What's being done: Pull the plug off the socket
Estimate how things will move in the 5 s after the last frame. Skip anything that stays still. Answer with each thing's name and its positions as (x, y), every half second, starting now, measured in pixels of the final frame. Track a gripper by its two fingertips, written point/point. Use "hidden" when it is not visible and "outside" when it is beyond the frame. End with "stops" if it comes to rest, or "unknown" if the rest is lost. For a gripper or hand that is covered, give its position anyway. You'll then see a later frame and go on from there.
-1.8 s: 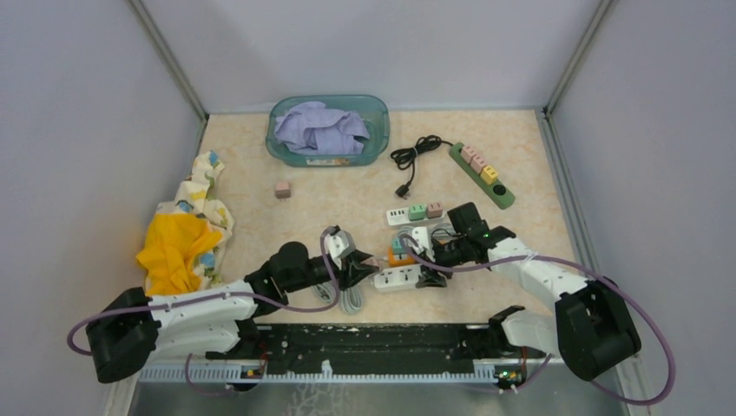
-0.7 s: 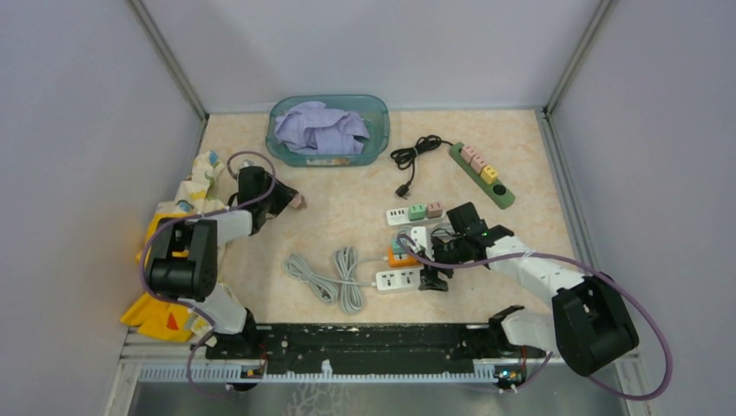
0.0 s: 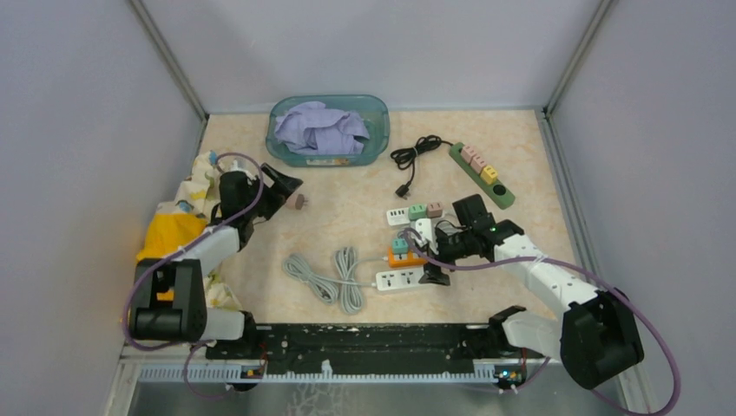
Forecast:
teal plug adapter: (399, 246) (399, 246) (399, 246) (400, 245) (401, 245) (402, 245) (399, 246) (390, 250) (384, 254) stops
green plug adapter: (419, 245) (419, 245) (419, 245) (419, 245) (419, 244) (420, 243) (416, 244) (409, 249) (405, 253) stops
orange power strip: (416, 256) (416, 256) (416, 256) (417, 256) (417, 256) (418, 256) (415, 257) (408, 261) (403, 266) stops
yellow cloth: (175, 255) (177, 255) (177, 257) (172, 270) (169, 277) (169, 277) (169, 277) (171, 270) (177, 253) stops
robot's left gripper: (284, 199)/(300, 181) (335, 217)/(343, 221) (366, 232)/(377, 256) (389, 227)/(401, 249) (397, 235)/(404, 250) (404, 241)/(406, 249) (402, 243)/(404, 251) (392, 245)/(393, 254) (387, 250)/(388, 260) (389, 251)/(390, 261) (393, 252)/(394, 262)
robot's right gripper: (418, 280)/(417, 252) (423, 269)/(423, 242) (427, 264)/(429, 238) (427, 263)/(429, 238) (427, 263)/(429, 238) (427, 263)/(429, 238) (427, 263)/(429, 238) (427, 259)/(431, 231) (428, 274)/(427, 242) (421, 282)/(417, 250) (412, 281)/(409, 258)

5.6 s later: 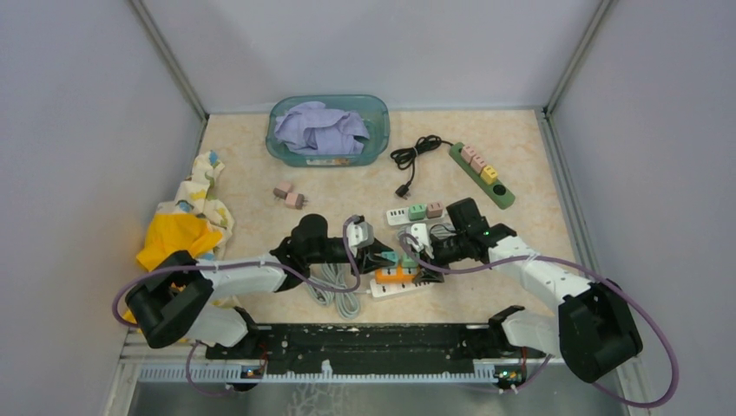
teal plug adapter: (389, 257) (389, 262) (391, 263) (390, 259) (389, 257) (390, 257) (390, 255) (386, 250) (348, 230) (306, 216) (288, 209)
yellow cloth: (176, 262) (173, 273) (173, 271) (174, 268) (175, 265) (175, 264) (176, 260) (177, 253) (177, 255) (173, 266) (168, 278)
robot's left gripper: (394, 253)/(395, 263) (394, 257)/(396, 273) (395, 260)/(396, 268) (392, 255)/(394, 263) (392, 252)/(394, 261) (393, 253)/(396, 262) (391, 250)/(394, 259) (392, 250)/(394, 259) (349, 220)/(354, 223) (300, 221)/(305, 216) (286, 212)/(291, 201)

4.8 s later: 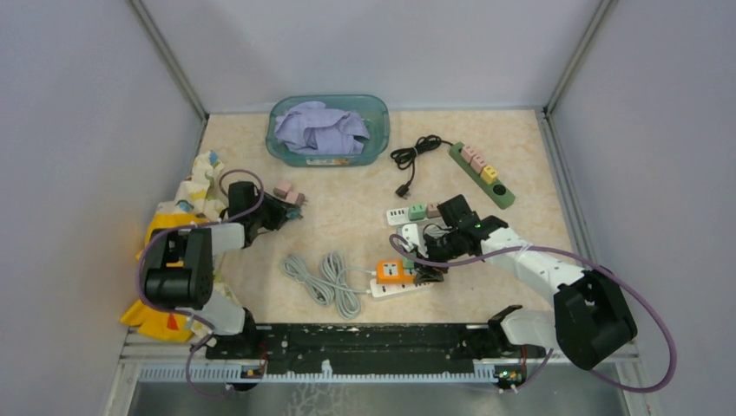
yellow cloth: (168, 278) (168, 276) (169, 273) (173, 265) (176, 260) (176, 261) (171, 272) stops
robot's left gripper: (290, 213)/(294, 207) (277, 216)/(287, 192) (281, 220)/(293, 200) (331, 222)/(342, 225) (349, 233)/(358, 252) (372, 235)/(380, 263) (397, 245)/(398, 277) (417, 247)/(416, 271) (419, 260)/(419, 266) (411, 252)/(412, 261) (411, 249)/(412, 258)
robot's right gripper: (414, 280)/(411, 264) (414, 280)/(411, 264) (414, 280)/(411, 264) (413, 283)/(410, 266) (416, 287)/(412, 260) (426, 275)/(425, 247) (428, 274)/(428, 246) (429, 274)/(428, 246) (429, 274)/(428, 246) (425, 276)/(424, 242) (419, 279)/(416, 248)

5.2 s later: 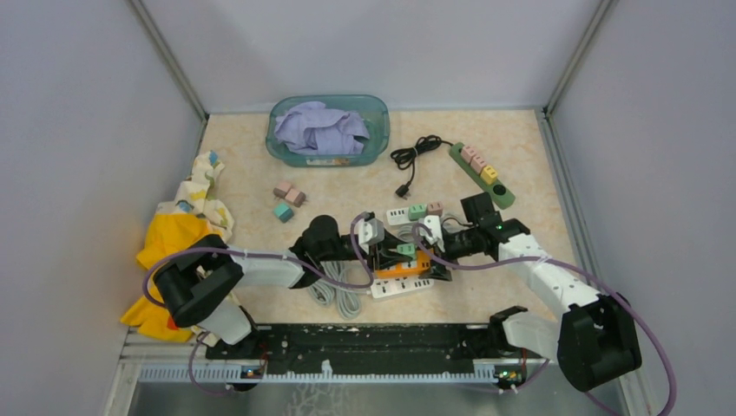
green plug adapter: (406, 251) (405, 250) (403, 249) (401, 247) (396, 242) (367, 228) (323, 215) (311, 216) (305, 213) (305, 215) hidden
orange power strip: (404, 265) (403, 265) (401, 264) (399, 264) (398, 262) (400, 260) (403, 260) (403, 260) (403, 260) (402, 258) (397, 245)
yellow cloth: (169, 277) (171, 275) (173, 271) (174, 267) (176, 260) (177, 254) (177, 256) (169, 277) (170, 271) (173, 262) (169, 270)
robot's left gripper: (412, 249)/(413, 258) (412, 246)/(414, 255) (402, 240)/(404, 249) (401, 241)/(403, 250) (401, 241)/(403, 251) (385, 224)/(389, 232) (321, 212)/(327, 211) (306, 212)/(311, 208) (293, 215)/(308, 197) (298, 211)/(314, 200) (316, 212)/(324, 211)
robot's right gripper: (418, 276)/(415, 251) (418, 273)/(416, 256) (412, 268)/(410, 250) (412, 270)/(409, 252) (411, 269)/(409, 252) (414, 271)/(412, 254) (415, 271)/(413, 253) (415, 271)/(414, 254) (415, 271)/(414, 253) (415, 271)/(414, 254) (411, 259)/(411, 243)

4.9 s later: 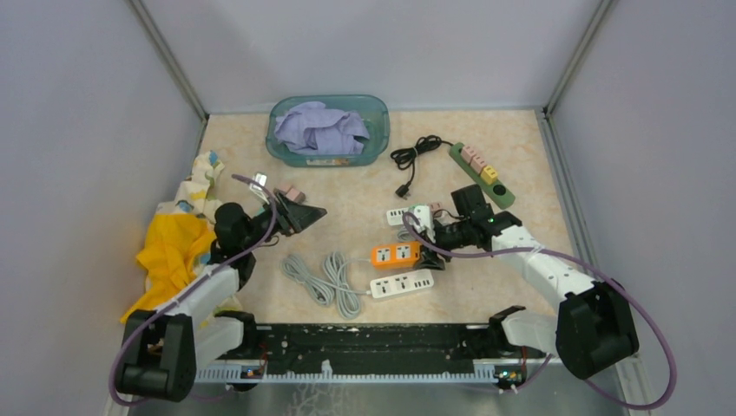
brownish-pink plug adapter: (296, 197) hidden (271, 186) stops
green plug adapter: hidden (307, 216) (295, 197) stops
orange power strip: (401, 255) (377, 203) (367, 189) stops
long white power strip: (401, 284) (404, 261) (386, 243) stops
small white power strip with green and pink plugs: (415, 214) (415, 215) (415, 213) (415, 213) (415, 213) (415, 213) (416, 212) (416, 211) (416, 212) (418, 213) (442, 226)
robot's left gripper: (315, 212)/(325, 210) (298, 192)/(315, 202) (293, 204)/(313, 215) (292, 203)/(312, 216) (305, 217)/(320, 227) (301, 213)/(318, 224) stops
robot's right gripper: (413, 265)/(412, 248) (385, 211)/(387, 197) (371, 199)/(374, 184) (383, 190)/(391, 161) (422, 219)/(433, 190) (431, 226)/(437, 203) (433, 227)/(440, 203) (440, 228)/(447, 206) (443, 236)/(449, 217) (444, 232)/(445, 227) (475, 264)/(476, 259)

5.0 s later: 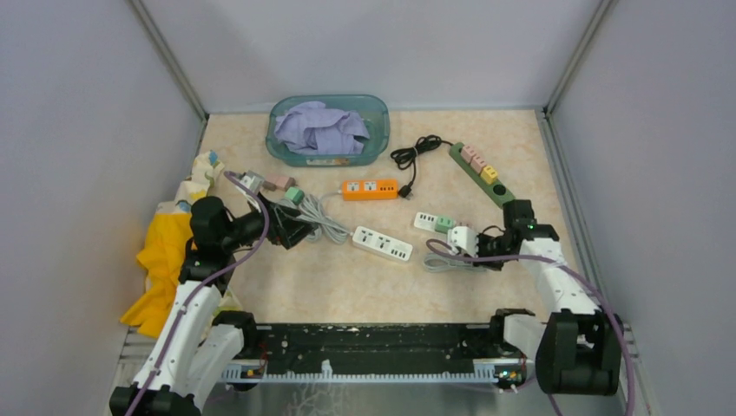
small white power strip with green and pink plugs: (442, 225) (453, 231) (453, 231) (453, 234) (446, 241) (440, 249) (419, 270) (410, 279) stops
yellow cloth: (166, 274) (166, 274) (166, 274) (166, 274) (166, 274) (166, 274) (166, 274) (166, 274) (171, 270) (176, 256) (173, 269)
robot's left gripper: (300, 212)/(316, 224) (303, 212)/(317, 226) (303, 211)/(317, 225) (302, 210)/(316, 224) (302, 210)/(316, 224) (302, 211)/(316, 224) (303, 211)/(316, 224) (309, 215)/(318, 229) (360, 250)/(366, 276) (375, 263)/(389, 293) (380, 273)/(392, 302)
robot's right gripper: (474, 263)/(474, 258) (476, 263)/(481, 231) (447, 237)/(454, 207) (444, 237)/(449, 215) (442, 239)/(443, 224) (436, 257)/(432, 241) (422, 283)/(413, 268) (410, 299)/(398, 275) (419, 285)/(409, 256) (423, 300)/(411, 271) (418, 294)/(409, 271)

